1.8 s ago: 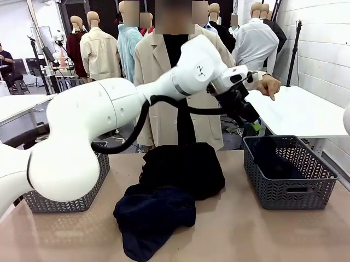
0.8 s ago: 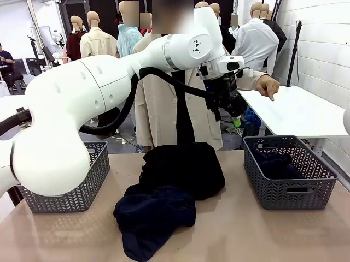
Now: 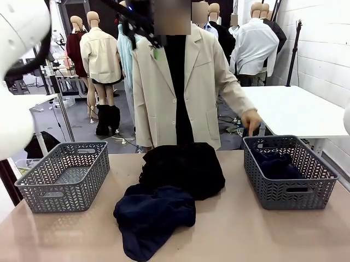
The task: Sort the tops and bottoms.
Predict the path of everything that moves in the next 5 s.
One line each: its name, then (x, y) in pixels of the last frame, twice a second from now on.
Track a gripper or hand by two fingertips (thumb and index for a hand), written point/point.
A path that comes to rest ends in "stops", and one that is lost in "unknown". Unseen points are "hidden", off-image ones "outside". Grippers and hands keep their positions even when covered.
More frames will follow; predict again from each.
hand on the right: (246, 128)/(250, 136) (228, 143)/(231, 149) (220, 150)/(223, 154) stops
robot's left gripper: (157, 57)/(136, 49) (120, 44)/(91, 34) (112, 69)/(83, 60) (103, 70)/(73, 61) (45, 74)/(11, 71) (51, 96)/(22, 99) (49, 126)/(22, 126) (48, 123)/(20, 123) stops
robot's right gripper: outside outside outside outside outside outside outside (293, 91)/(267, 97) (209, 118)/(189, 120) (224, 158)/(212, 165) (215, 167)/(205, 177)

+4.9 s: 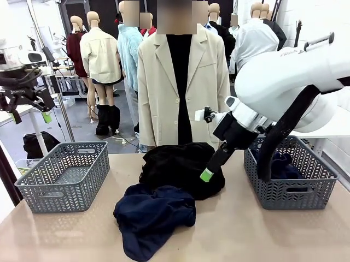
navy blue garment: (152, 217) (152, 217) (152, 217) (152, 217) (152, 217) (152, 217) (151, 218) (151, 218) (170, 195) (182, 150) (190, 111)
robot's right gripper: (213, 169)/(202, 180) (218, 164)/(208, 174) (186, 198)/(179, 212) (175, 202)/(168, 219) (175, 204)/(168, 224) (177, 208)/(169, 229) (172, 211)/(168, 225) (170, 214)/(169, 216) (176, 177)/(175, 178) (182, 103)/(180, 103) (194, 56)/(192, 57)

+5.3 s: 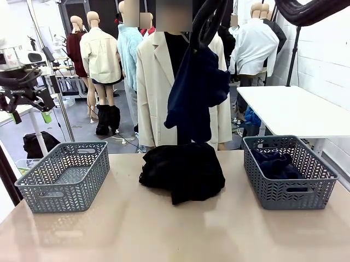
navy blue garment: (196, 95) (193, 97) (191, 97) (191, 97) (191, 97) (209, 91) (241, 82) (272, 72) (302, 105) (301, 141) (294, 155)
hand on the right: (219, 150)/(221, 154) (219, 150)/(222, 154) (245, 133)/(251, 136) (270, 99)/(277, 99) (265, 97)/(272, 97) outside outside outside (268, 96)/(275, 98) stops
robot's right gripper: (197, 53)/(196, 54) (195, 54)/(193, 54) (195, 54)/(193, 54) (195, 54)/(193, 54) (195, 54)/(193, 54) (195, 54)/(193, 54) (207, 47)/(205, 48) (275, 18)/(273, 19) (319, 58)/(317, 59) (313, 110)/(311, 111) (286, 132)/(284, 132)

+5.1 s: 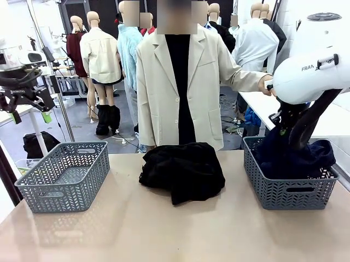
navy blue garment: (293, 156) (293, 154) (293, 157) (293, 164) stops
hand on the right: (270, 96)/(277, 98) (270, 96)/(277, 97) (270, 96)/(277, 97) (270, 96)/(277, 97) (269, 95)/(276, 97) (269, 94)/(276, 97) (267, 95)/(274, 96) (266, 95)/(272, 97) (263, 103)/(270, 106) (248, 123)/(255, 128) (220, 149)/(225, 152)
robot's left gripper: (48, 123)/(21, 123) (48, 123)/(21, 123) (48, 123)/(21, 123) (48, 123)/(21, 123) (48, 123)/(21, 123) (48, 123)/(21, 123) (48, 123)/(21, 123) (48, 123)/(21, 123) (48, 123)/(21, 123) (57, 123)/(32, 122) (131, 132)/(116, 128)
robot's right gripper: (285, 135)/(284, 135) (286, 131)/(284, 131) (286, 135)/(284, 136) (283, 162)/(281, 162) (285, 152)/(276, 154) (291, 131)/(270, 135) (293, 122)/(268, 126) (300, 121)/(274, 125) outside outside outside

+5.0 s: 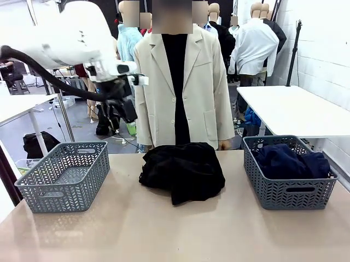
black garment: (183, 171) (183, 171) (183, 171) (183, 171) (183, 172) (183, 171) (182, 166) (181, 162) (176, 137) (171, 95) (175, 75)
robot's left gripper: (131, 132)/(116, 128) (139, 136)/(127, 131) (172, 161)/(168, 151) (178, 171)/(177, 158) (178, 172)/(177, 157) (178, 176)/(178, 165) (179, 173)/(179, 169) (178, 163)/(178, 162) (168, 99)/(168, 98) (161, 12)/(161, 11) outside

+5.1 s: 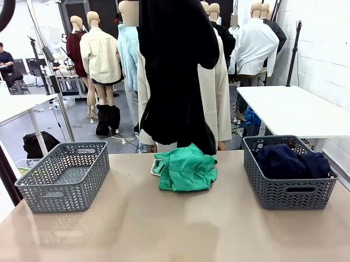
black garment: (176, 71) (172, 73) (171, 74) (173, 75) (168, 74) (174, 74) (189, 69) (226, 70) (251, 87) (259, 106) (259, 105)
hand on the right: (219, 150)/(222, 154) (247, 132)/(254, 136) (266, 113)/(275, 115) (270, 97)/(277, 96) (266, 99)/(272, 99) (267, 99)/(273, 100) (270, 99)/(276, 100) (271, 99)/(277, 100) outside outside outside
hand on the left: (154, 151)/(150, 155) (154, 151)/(150, 155) (150, 151)/(146, 156) (144, 152)/(139, 157) (142, 152)/(138, 157) (147, 152)/(143, 156) (152, 151)/(148, 155) stops
robot's left gripper: outside outside outside outside outside outside outside outside (265, 18)/(264, 18) (271, 32)/(269, 33) (270, 29)/(268, 30)

